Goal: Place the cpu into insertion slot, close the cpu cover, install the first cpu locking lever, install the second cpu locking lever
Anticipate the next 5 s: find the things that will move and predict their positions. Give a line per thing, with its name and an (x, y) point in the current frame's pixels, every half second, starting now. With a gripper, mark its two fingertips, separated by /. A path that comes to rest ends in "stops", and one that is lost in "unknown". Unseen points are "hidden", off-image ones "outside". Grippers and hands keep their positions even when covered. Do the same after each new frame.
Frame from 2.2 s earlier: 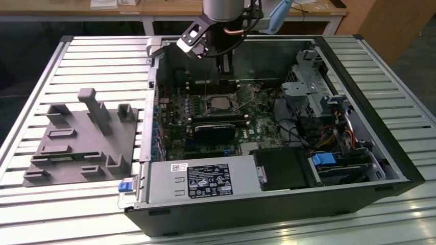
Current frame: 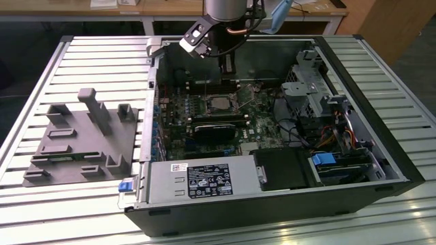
gripper: (226, 88)/(226, 88) (227, 88)/(227, 88) (227, 88)/(227, 88) (229, 88)/(229, 88) (230, 88)/(230, 88) (231, 88)/(231, 88) (232, 88)/(232, 87) (234, 87)/(234, 87) (236, 87)/(236, 87) (239, 87)/(239, 87) (241, 87)/(241, 87)

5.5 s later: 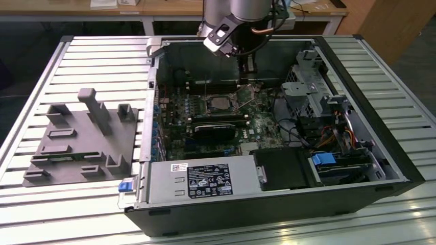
gripper: (243, 87)/(243, 87) (245, 87)/(245, 87) (248, 87)/(248, 87) (250, 87)/(250, 87) (251, 87)/(251, 87) (252, 88)/(252, 88) (254, 88)/(254, 88) (255, 89)/(255, 88) (257, 89)/(257, 89) stops

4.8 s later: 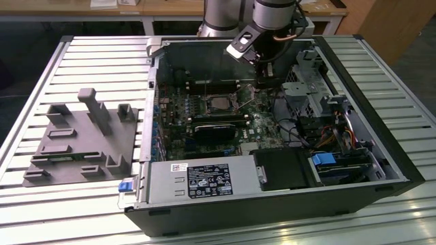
gripper: (258, 91)/(258, 91) (260, 92)/(260, 91) (260, 93)/(260, 93) (260, 94)/(260, 94) (259, 95)/(259, 95) (258, 95)/(258, 95) (253, 95)/(253, 95) (251, 95)/(251, 95) (251, 95)/(251, 95) (248, 95)/(248, 95) (246, 95)/(246, 95)

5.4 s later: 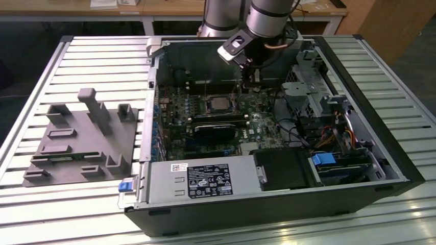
metal CPU socket cover: (236, 94) (234, 94) (232, 94) (231, 94) (230, 95) (229, 95) (228, 96) (226, 97) (224, 98) (223, 100) (222, 103)
gripper: (243, 95)/(243, 95) (239, 96)/(239, 96) (238, 96)/(238, 96) (237, 96)/(237, 96) (235, 96)/(235, 96) (234, 97)/(234, 97) (233, 97)/(233, 97) (229, 98)/(229, 98) (226, 99)/(226, 99) (224, 100)/(224, 100) (221, 100)/(221, 100)

